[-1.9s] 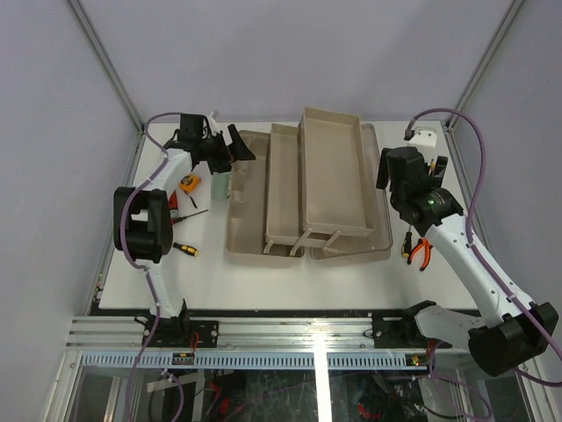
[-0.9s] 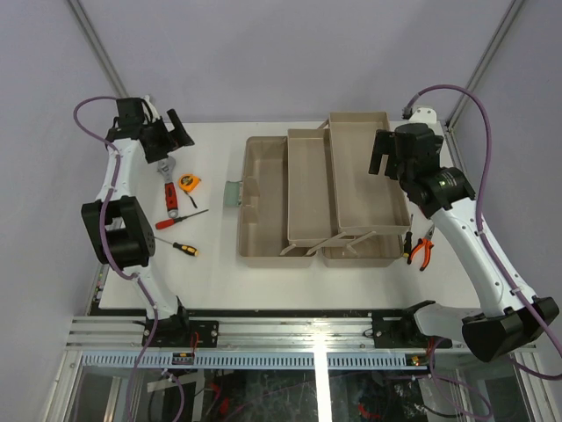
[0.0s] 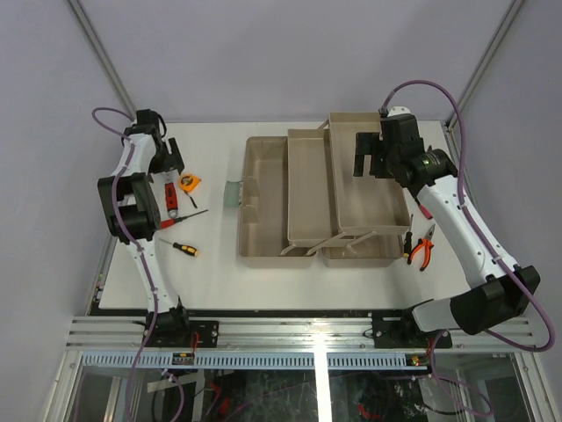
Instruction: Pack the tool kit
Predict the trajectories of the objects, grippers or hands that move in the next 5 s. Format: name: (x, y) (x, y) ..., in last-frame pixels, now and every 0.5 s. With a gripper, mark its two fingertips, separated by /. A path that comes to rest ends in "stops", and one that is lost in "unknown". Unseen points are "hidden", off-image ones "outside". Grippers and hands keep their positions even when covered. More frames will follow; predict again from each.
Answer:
red-handled adjustable wrench: (169, 187) (169, 187) (169, 187) (169, 188) (171, 194) (174, 202) (173, 198) (195, 169) (230, 155) (263, 179) (282, 197)
red-handled screwdriver: (181, 219) (181, 219) (181, 219) (181, 219) (183, 225) (186, 235) stops
robot's left gripper: (151, 182)/(175, 175) (153, 181)/(172, 176) (157, 184)/(175, 178) (158, 186)/(170, 181) (165, 191)/(169, 190) (169, 198)/(173, 196) (168, 194)/(172, 192) (171, 169)/(175, 167) (234, 147)/(238, 146) (271, 176)/(275, 175) (278, 193)/(282, 191)
robot's right gripper: (359, 166)/(392, 166) (359, 167)/(392, 168) (359, 167)/(392, 168) (361, 183)/(393, 184) (363, 189)/(395, 191) (363, 191)/(395, 193) (362, 191)/(394, 193) (362, 190)/(395, 193) (363, 189)/(395, 193) (368, 189)/(401, 193) (372, 192)/(404, 197)

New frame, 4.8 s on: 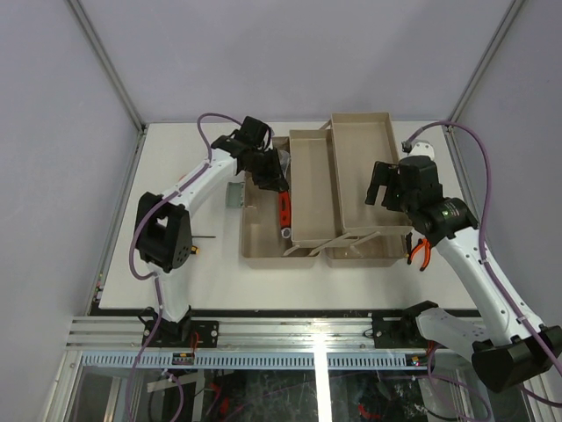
red-handled adjustable wrench: (284, 194) (279, 201) (278, 211) (278, 217) stops
robot's left gripper: (281, 189)/(285, 187) (276, 197)/(281, 196) (276, 207)/(280, 206) (273, 211)/(278, 210) (271, 210)/(286, 207) (237, 161)/(253, 156) (181, 171)/(197, 162) (183, 177)/(199, 168) (187, 186)/(203, 178) (191, 190)/(207, 182) (192, 191)/(208, 183)
robot's right gripper: (370, 190)/(403, 195) (373, 193)/(406, 198) (384, 196)/(417, 203) (395, 203)/(430, 212) (396, 205)/(431, 214) (397, 200)/(433, 209) (425, 153)/(459, 165) (434, 136)/(459, 145) (429, 155)/(449, 162) (429, 177)/(441, 182) (435, 178)/(435, 178)

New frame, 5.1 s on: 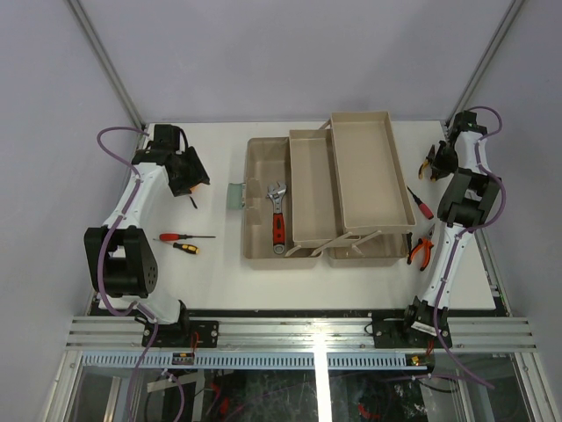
yellow-handled pliers: (429, 164) (454, 111) (428, 56) (325, 111) (312, 142) (306, 161) (309, 164) stops
robot's right gripper: (435, 178)/(435, 178) (459, 132)/(459, 132) (433, 85)/(433, 85) (339, 133)/(339, 133) (317, 163)/(317, 163) (316, 169)/(316, 169) (321, 174)/(321, 174) (313, 180)/(323, 180) (317, 138)/(334, 139) (473, 179)/(494, 192) (430, 242)/(449, 252)

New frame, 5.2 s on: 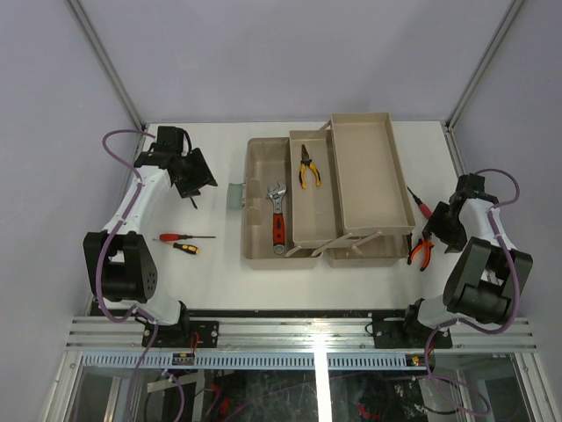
orange-handled pliers: (423, 248) (423, 248) (423, 247) (423, 245) (425, 243) (432, 234) (443, 199) (438, 148) (349, 143) (312, 179) (319, 199)
robot's right gripper: (426, 240)/(445, 250) (421, 245)/(435, 252) (422, 245)/(430, 249) (414, 241)/(430, 249) (422, 243)/(430, 247) (425, 238)/(435, 243) (448, 194)/(459, 199) (442, 138)/(454, 143) (336, 143)/(348, 143) (305, 176)/(318, 175) (315, 198)/(327, 197)

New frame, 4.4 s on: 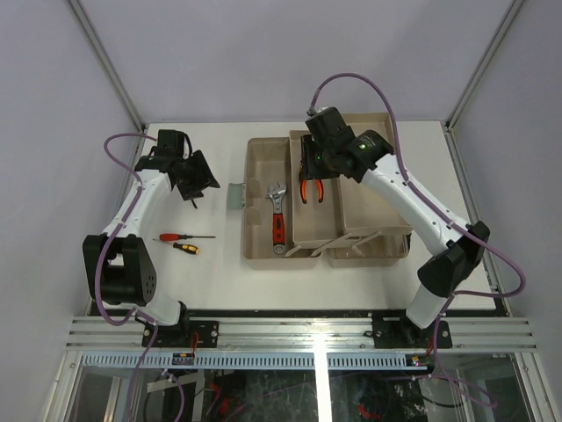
orange-handled pliers: (311, 176) (319, 199) (320, 200) stops
robot's left gripper: (205, 194)/(219, 186) (205, 194)/(219, 186) (205, 194)/(219, 186) (205, 194)/(219, 186) (205, 194)/(219, 186) (181, 175)/(195, 166) (174, 175)/(198, 166) (176, 184)/(199, 170) (173, 191)/(192, 174) stops
robot's right gripper: (305, 173)/(318, 172) (313, 196)/(325, 195) (318, 200)/(330, 200) (317, 201)/(331, 200) (310, 198)/(330, 197) (304, 155)/(332, 154) (310, 164)/(342, 162) (313, 170)/(345, 168) (317, 174)/(349, 173) stops

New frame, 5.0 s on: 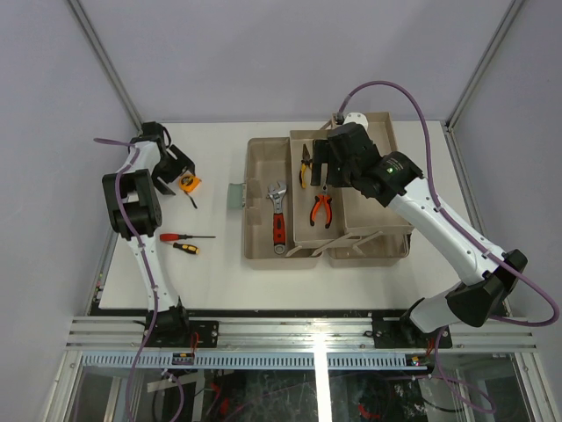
orange tape measure: (189, 183) (189, 182) (192, 179) (198, 171) (221, 135) (286, 120) (349, 137) (365, 149) (366, 156) (365, 160) (365, 164)
robot's left gripper: (174, 194)/(192, 177) (179, 191)/(196, 176) (182, 189)/(194, 179) (187, 176)/(200, 167) (194, 132)/(209, 125) (282, 109)/(296, 107) (342, 134)/(355, 131) (367, 145)/(380, 142) (352, 155)/(367, 153) (346, 150)/(368, 149) (331, 135)/(356, 135)
robot's right gripper: (315, 174)/(347, 173) (315, 177)/(347, 177) (320, 187)/(351, 188) (319, 184)/(350, 185) (336, 176)/(369, 180) (384, 166)/(419, 179) (407, 174)/(442, 193) (409, 178)/(444, 198) (416, 180)/(450, 201) (417, 181)/(451, 202) (431, 167)/(466, 186)

